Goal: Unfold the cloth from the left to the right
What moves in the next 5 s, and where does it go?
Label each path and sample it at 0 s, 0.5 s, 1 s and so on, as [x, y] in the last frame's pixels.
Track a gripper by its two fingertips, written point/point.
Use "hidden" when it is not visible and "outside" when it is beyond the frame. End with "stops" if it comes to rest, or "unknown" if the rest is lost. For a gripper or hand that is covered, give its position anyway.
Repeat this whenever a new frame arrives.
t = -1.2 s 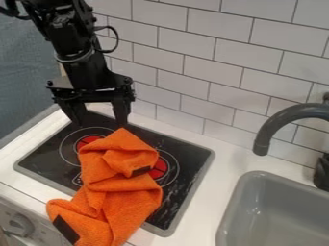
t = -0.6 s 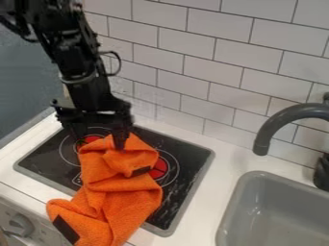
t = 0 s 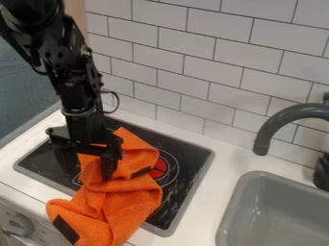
orange cloth: [112, 189] [113, 189] [114, 188] [115, 187] [116, 186] [123, 185] [130, 185] [132, 185] [132, 184] [131, 183] [130, 182]
black robot gripper: [68, 173]/[107, 180] [85, 174]/[102, 178] [107, 158]/[121, 160] [129, 142]/[140, 142] [152, 125]/[158, 125] [172, 132]/[179, 132] [193, 139]/[200, 139] [198, 143]/[208, 144] [194, 139]/[210, 141] [190, 127]/[216, 127] [186, 115]/[222, 112]

